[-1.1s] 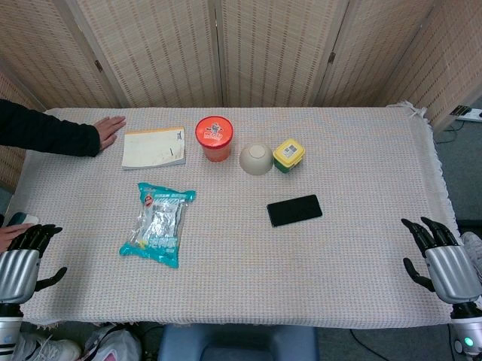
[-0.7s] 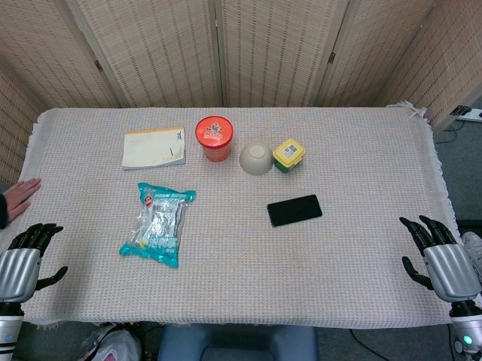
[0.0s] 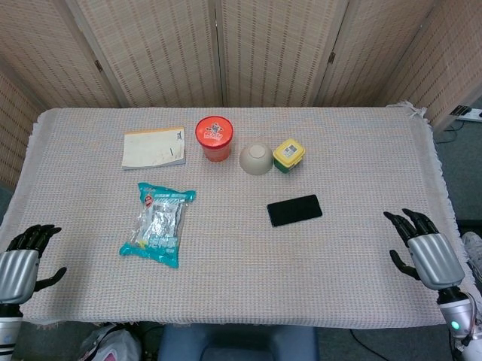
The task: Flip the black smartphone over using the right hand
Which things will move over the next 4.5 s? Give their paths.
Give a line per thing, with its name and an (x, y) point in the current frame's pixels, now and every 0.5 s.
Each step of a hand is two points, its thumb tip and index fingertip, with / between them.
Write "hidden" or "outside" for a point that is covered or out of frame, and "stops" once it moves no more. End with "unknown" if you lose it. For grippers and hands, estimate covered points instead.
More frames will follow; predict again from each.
left robot hand: (66, 269)/(61, 229) (60, 272)/(54, 232) (54, 274)/(47, 234) (51, 275)/(44, 236) (49, 275)/(41, 236) (47, 276)/(39, 236) (46, 275)/(39, 236) (47, 274)/(39, 235) (47, 273)/(40, 234) (59, 271)/(52, 231)
right robot hand: (392, 251)/(384, 213) (343, 232)/(332, 198) (312, 225)/(300, 195) (302, 223)/(289, 197) (298, 221)/(285, 197) (293, 216)/(283, 198) (294, 218)/(283, 205) (297, 212)/(288, 200) (314, 207)/(307, 190) (386, 242)/(383, 209)

